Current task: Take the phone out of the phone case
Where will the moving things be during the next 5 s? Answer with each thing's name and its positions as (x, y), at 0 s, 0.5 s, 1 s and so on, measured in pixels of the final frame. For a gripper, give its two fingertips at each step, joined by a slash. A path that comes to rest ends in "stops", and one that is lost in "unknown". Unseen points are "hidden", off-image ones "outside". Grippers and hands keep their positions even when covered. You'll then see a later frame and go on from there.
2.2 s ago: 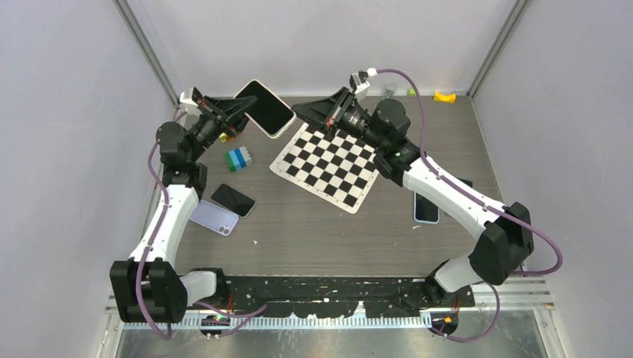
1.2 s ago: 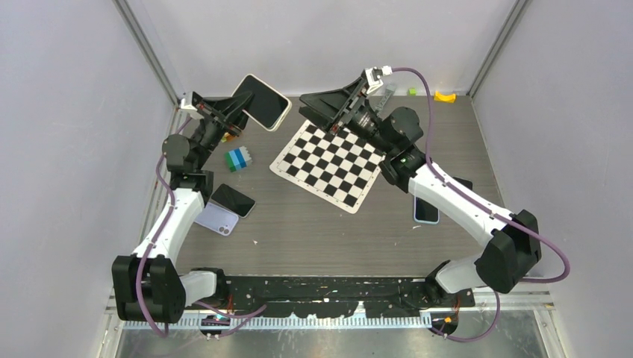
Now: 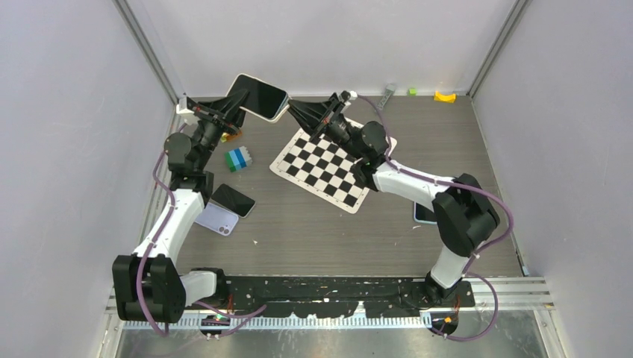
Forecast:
beige phone case: (258, 98) (258, 98) (268, 117) (268, 124) (267, 124) (270, 124) (275, 122) (280, 120) (277, 120) (271, 128) (269, 156)
black smartphone: (258, 97) (255, 95) (267, 115) (268, 123) (267, 123) (270, 123) (275, 121) (280, 118) (277, 117) (271, 125) (275, 140)
robot's left gripper: (249, 92)/(248, 90) (247, 90)/(245, 88) (258, 110)/(256, 108) (261, 118)/(259, 116) (260, 118)/(258, 116) (263, 110)/(261, 108) (269, 121)/(268, 118) (271, 143)/(273, 132) (273, 146)/(275, 137) (274, 145)/(275, 140) (270, 165)/(270, 164)
robot's right gripper: (287, 106)/(286, 106) (286, 107)/(285, 108) (311, 92)/(306, 103) (291, 117)/(292, 119) (285, 126)/(288, 129) (283, 121)/(288, 127) (279, 132)/(280, 133) (284, 121)/(285, 123) (281, 120)/(281, 122) (273, 127)/(273, 129) (276, 143)/(276, 145)

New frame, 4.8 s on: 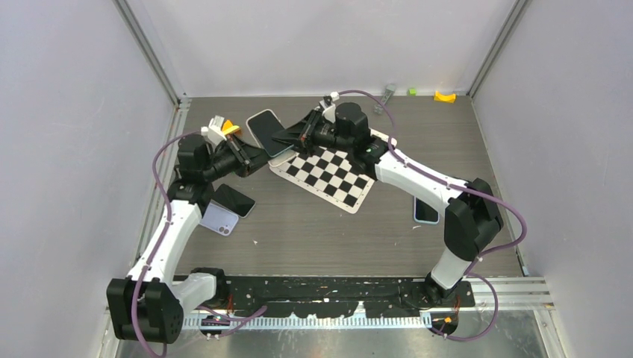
beige phone case: (271, 137) (264, 198) (268, 227) stops
black smartphone: (271, 135) (285, 154) (296, 204) (287, 209) (293, 218) stops
light blue phone case: (426, 202) (426, 202) (426, 202) hidden hidden (426, 202) (426, 202) (426, 202) (423, 202) (417, 201) (412, 201)
black smartphone: (426, 202) (426, 202) (426, 202) hidden hidden (426, 202) (426, 202) (426, 202) (423, 202) (417, 201) (412, 201)
robot's left gripper: (273, 154)/(274, 154) (268, 210)/(269, 209) (271, 241)/(272, 238) (258, 247)/(270, 229) (249, 226)/(267, 205) (240, 209)/(261, 191) (245, 202)/(266, 187) (249, 200)/(269, 185) stops
robot's right gripper: (274, 138)/(275, 139) (289, 158)/(290, 159) (298, 205)/(300, 206) (291, 212)/(292, 213) (294, 223)/(305, 223) (322, 207)/(345, 206) (414, 181)/(436, 194) (426, 185)/(444, 204) (422, 188)/(439, 208) (410, 191)/(429, 210) (400, 195)/(422, 210)

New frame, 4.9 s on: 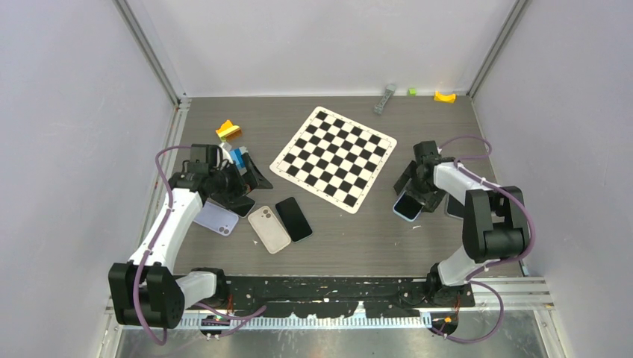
light blue phone case: (412, 201) (403, 200) (354, 195) (303, 195) (291, 195) (284, 159) (280, 124) (278, 115) (276, 114) (280, 122) (284, 124)
black smartphone: (412, 201) (403, 200) (354, 195) (303, 195) (291, 195) (284, 159) (280, 124) (278, 114) (276, 113) (280, 121) (284, 124)
robot's left gripper: (251, 200)/(271, 185) (251, 200)/(271, 185) (268, 193)/(282, 176) (278, 187)/(289, 173) (281, 181)/(281, 180) (276, 149)/(277, 147) (265, 108)/(265, 106) (262, 106)/(261, 104) (264, 107)/(263, 105) (269, 118)/(268, 115) (273, 119)/(272, 117)
robot's right gripper: (400, 195)/(422, 210) (401, 196)/(421, 209) (348, 193)/(367, 201) (288, 195)/(307, 191) (280, 200)/(299, 193) (288, 176)/(313, 170) (299, 151)/(311, 151) (287, 139)/(296, 137) (286, 135)/(287, 135) (288, 144)/(289, 143) (294, 146)/(298, 144)

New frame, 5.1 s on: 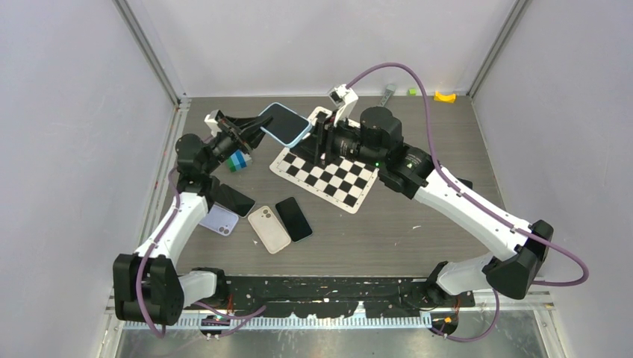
light blue phone case: (284, 125) (283, 125) (280, 124) (280, 124) (280, 128) (282, 128) (283, 125) (278, 117) (278, 116) (275, 113) (269, 117)
black smartphone: (284, 125) (283, 125) (280, 124) (280, 124) (280, 128) (282, 128) (283, 124) (278, 117) (278, 116) (275, 113) (269, 117)
robot's left gripper: (273, 119)/(271, 116) (270, 118)/(269, 116) (270, 118)/(268, 116) (270, 119)/(269, 116) (272, 123)/(271, 120) (272, 124)/(270, 121) (273, 123)/(271, 120) (264, 110)/(263, 108) (264, 107)/(262, 105) (261, 106)/(260, 103) (254, 113)/(253, 110)
robot's right gripper: (291, 148)/(301, 143) (280, 145)/(293, 140) (282, 142)/(288, 139) (283, 148)/(290, 142) (285, 153)/(293, 145) (290, 151)/(299, 143) (303, 152)/(312, 146) (328, 114)/(340, 120) (304, 111)/(308, 123) (301, 112)/(301, 115) (294, 113)/(293, 117)

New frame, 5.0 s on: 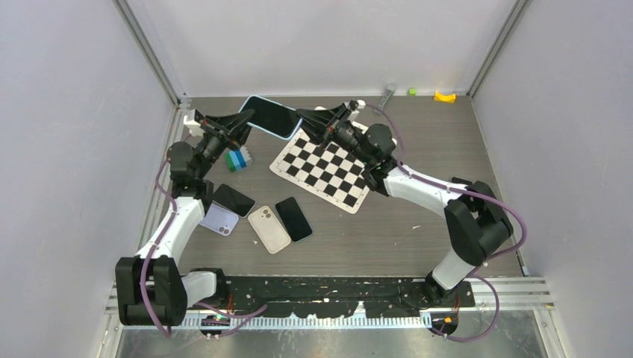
light blue phone case: (270, 117) (264, 116) (262, 114) (260, 111) (268, 142) (267, 145) (267, 141) stops
black smartphone: (270, 117) (264, 116) (261, 113) (258, 110) (268, 141) (267, 144) (267, 140) stops
robot's left gripper: (255, 112)/(254, 110) (249, 111)/(247, 110) (244, 107)/(242, 105) (243, 105)/(240, 104) (253, 139)/(251, 137) (253, 144)/(251, 142) (253, 138)/(251, 136) stops
robot's right gripper: (295, 114)/(294, 117) (291, 112)/(288, 116) (289, 110)/(285, 114) (292, 106)/(285, 115) (337, 102)/(332, 114) (289, 135)/(293, 139) (283, 144)/(289, 149) (301, 134)/(306, 135) (288, 136)/(293, 138) stops

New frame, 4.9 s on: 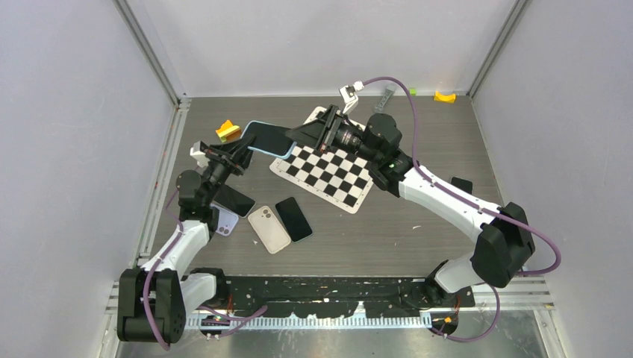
light blue phone case: (268, 139) (268, 134) (267, 131) (265, 128) (271, 121) (278, 129) (283, 126) (283, 127) (283, 128) (288, 131) (307, 170)
black smartphone: (268, 138) (268, 133) (267, 130) (265, 127) (271, 119) (278, 128) (283, 124) (283, 125) (284, 125) (289, 127) (336, 170)
robot's left gripper: (255, 137)/(253, 135) (255, 131)/(253, 129) (252, 128)/(250, 126) (252, 126)/(250, 125) (259, 113)/(257, 111) (271, 130)/(268, 121) (278, 149)/(277, 139) (284, 156)/(285, 145) (285, 152)/(286, 142) (289, 144)/(289, 144) (297, 170)/(297, 169)
robot's right gripper: (286, 133)/(289, 135) (285, 131)/(287, 133) (287, 131)/(288, 131) (290, 127)/(291, 129) (284, 121)/(290, 128) (285, 130)/(286, 130) (290, 126)/(290, 127) (290, 126)/(290, 127) (290, 126)/(290, 128) (294, 129)/(294, 131) (342, 151)/(343, 152)

